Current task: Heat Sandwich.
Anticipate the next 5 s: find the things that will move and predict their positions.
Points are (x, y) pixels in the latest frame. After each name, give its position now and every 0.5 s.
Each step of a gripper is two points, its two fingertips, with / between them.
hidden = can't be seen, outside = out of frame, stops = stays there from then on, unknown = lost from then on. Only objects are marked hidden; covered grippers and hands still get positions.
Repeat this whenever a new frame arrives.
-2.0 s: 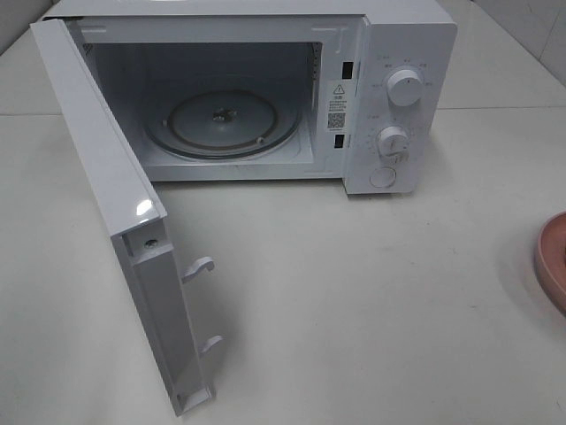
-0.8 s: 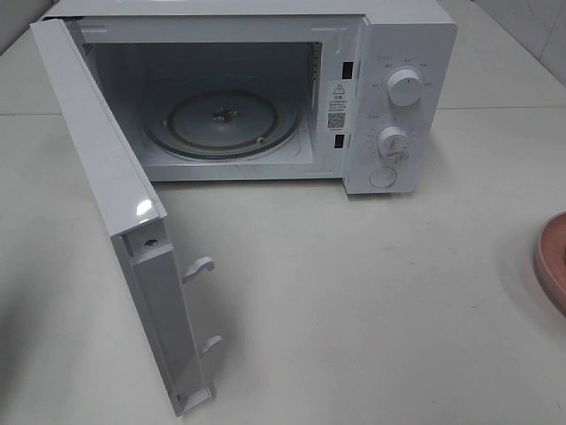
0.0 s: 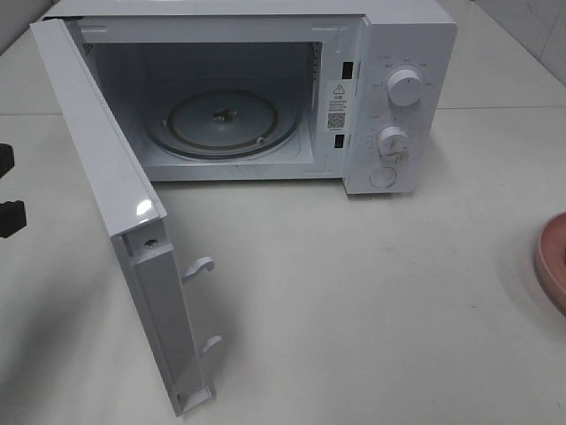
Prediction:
white microwave door: (119, 204) (119, 204) (156, 182) (189, 159) (206, 135) (210, 122) (210, 115) (210, 111) stops
left gripper: (12, 156)/(25, 214) (63, 145)/(65, 198) (118, 145)/(121, 197) (179, 140)/(185, 191) (263, 115)/(280, 164) (305, 94)/(333, 135) (318, 95)/(348, 129) (341, 90)/(373, 123) (345, 89)/(378, 119) (344, 88)/(378, 117) (340, 85)/(376, 113)

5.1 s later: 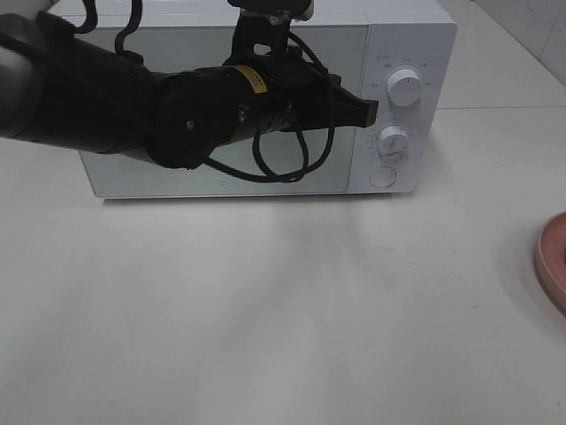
left gripper: (340, 84)/(376, 112) (318, 161)/(336, 195) (303, 215)/(305, 258) outside outside outside outside outside outside outside outside

